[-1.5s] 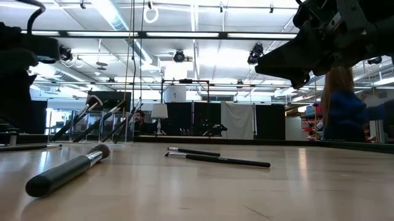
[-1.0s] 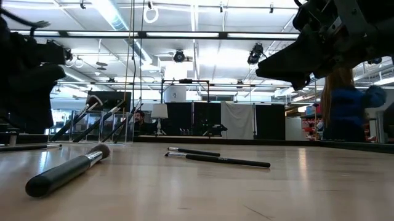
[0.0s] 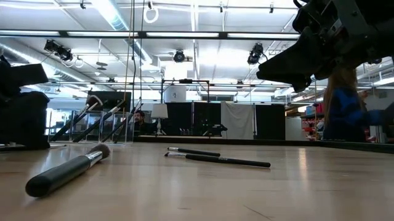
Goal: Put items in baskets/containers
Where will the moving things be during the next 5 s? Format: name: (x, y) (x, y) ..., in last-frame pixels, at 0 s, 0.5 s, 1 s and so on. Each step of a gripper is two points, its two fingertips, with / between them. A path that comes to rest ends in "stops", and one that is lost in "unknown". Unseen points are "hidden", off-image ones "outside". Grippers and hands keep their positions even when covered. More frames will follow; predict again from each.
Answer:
thin black makeup brush: (31, 147) (63, 140) (96, 132) (149, 96) (215, 40) (227, 32) (225, 51) (220, 74) (216, 72) (189, 59) (160, 56)
robot's left gripper: (27, 154)/(32, 155) (34, 151)/(34, 152) (94, 137)/(95, 137) (181, 79)/(182, 78) (237, 20)/(237, 19) (241, 24)/(242, 23) (234, 53)/(238, 47) (238, 64)/(242, 61) (238, 63)/(239, 63) (206, 77)/(207, 77) (167, 34)/(168, 33)
robot's right gripper: (259, 69)/(257, 75) (259, 70)/(257, 75) (259, 69)/(257, 75) (260, 93)/(258, 96) (250, 35)/(243, 45) (257, 12)/(252, 17) (249, 30)/(249, 31) (235, 45)/(235, 45) (237, 47)/(236, 49) (276, 41)/(271, 48) (290, 53)/(284, 61)

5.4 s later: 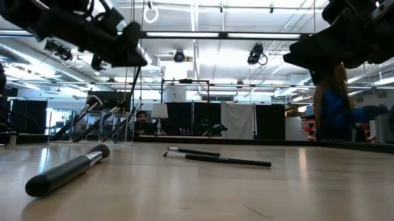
thin black makeup brush: (137, 73) (121, 99) (120, 115) (121, 121) stops
thick black powder brush: (69, 170) (69, 170) (69, 170) (69, 170) (69, 170) (69, 170) (69, 170) (57, 169) (53, 164) (53, 157) (52, 154)
robot's left gripper: (146, 63)/(147, 62) (131, 91)/(132, 90) (126, 100)/(128, 99) (126, 99)/(131, 98) (156, 46)/(158, 44) (145, 89)/(150, 80) (88, 138)/(109, 117) (83, 165)/(106, 157) (89, 173)/(95, 173) (81, 156)/(95, 163) (62, 165)/(77, 169)
robot's right gripper: (289, 50)/(284, 58) (289, 49)/(283, 57) (289, 50)/(283, 57) (289, 50)/(283, 57) (289, 50)/(283, 58) (288, 51)/(283, 59) (287, 55)/(282, 62) (286, 58)/(281, 65) stops

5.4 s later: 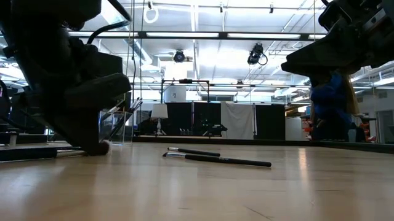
thick black powder brush: (50, 152) (103, 145) (174, 100) (161, 87) (137, 79) (132, 64) (133, 60) (133, 50) (133, 31) (141, 49) (130, 67)
robot's left gripper: (66, 168)/(71, 170) (124, 146)/(127, 147) (204, 86)/(206, 86) (157, 49)/(157, 49) (136, 60)/(136, 60) (132, 38)/(132, 38) (125, 54)/(125, 54) (133, 18)/(133, 18) outside (137, 23)/(137, 23) (129, 41)/(129, 41)

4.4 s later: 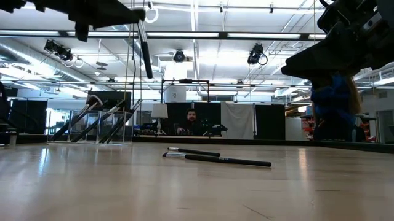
thick black powder brush: (144, 44) (133, 62) (124, 81) (119, 101) (117, 115) (119, 120) stops
robot's left gripper: (138, 19)/(138, 19) (130, 39)/(130, 39) (131, 60)/(131, 60) (126, 85)/(126, 85) (124, 95)/(126, 96) (114, 100)/(119, 100) (6, 125)/(6, 125) outside outside outside outside
robot's right gripper: (285, 64)/(281, 70) (285, 64)/(281, 70) (285, 63)/(281, 70) (285, 66)/(281, 72) (285, 67)/(281, 73) (285, 68)/(282, 74) (286, 68)/(282, 74) (286, 69)/(282, 75) (284, 69)/(280, 75) stops

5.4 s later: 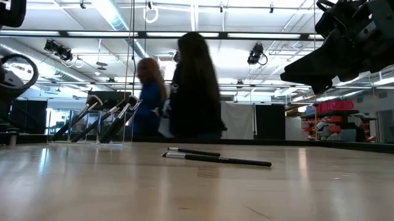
fine-tipped black makeup brush: hidden hidden hidden (22, 147) (42, 147) (44, 148) (40, 148) (48, 149) (67, 150) (87, 151) (103, 143)
robot's left gripper: outside outside outside outside/(11, 137) (27, 136)/(55, 142) (40, 150)/(59, 152) (40, 154)/(42, 155) (64, 154)/(65, 154) (97, 148)/(97, 148) (102, 153)/(107, 153) (107, 155)/(111, 157)

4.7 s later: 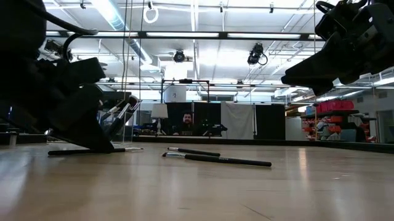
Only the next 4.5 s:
fine-tipped black makeup brush: (95, 151) (108, 138) (122, 124) (188, 75) (228, 39) (229, 45) (232, 69) (237, 88) (231, 100) (167, 96)
robot's left gripper: (105, 151)/(111, 152) (104, 161)/(105, 162) (143, 140)/(143, 140) (208, 67)/(208, 67) (241, 30)/(242, 29) (241, 33)/(242, 32) (227, 76)/(233, 72) (249, 83)/(258, 85) (246, 92)/(248, 92) (187, 96)/(188, 96)
robot's right gripper: (285, 74)/(281, 80) (285, 75)/(282, 81) (285, 75)/(282, 81) (276, 87)/(272, 92) (248, 31)/(242, 41) (245, 28)/(244, 30) (248, 53)/(248, 54) (244, 70)/(244, 70) (247, 68)/(246, 70) (265, 41)/(261, 48)

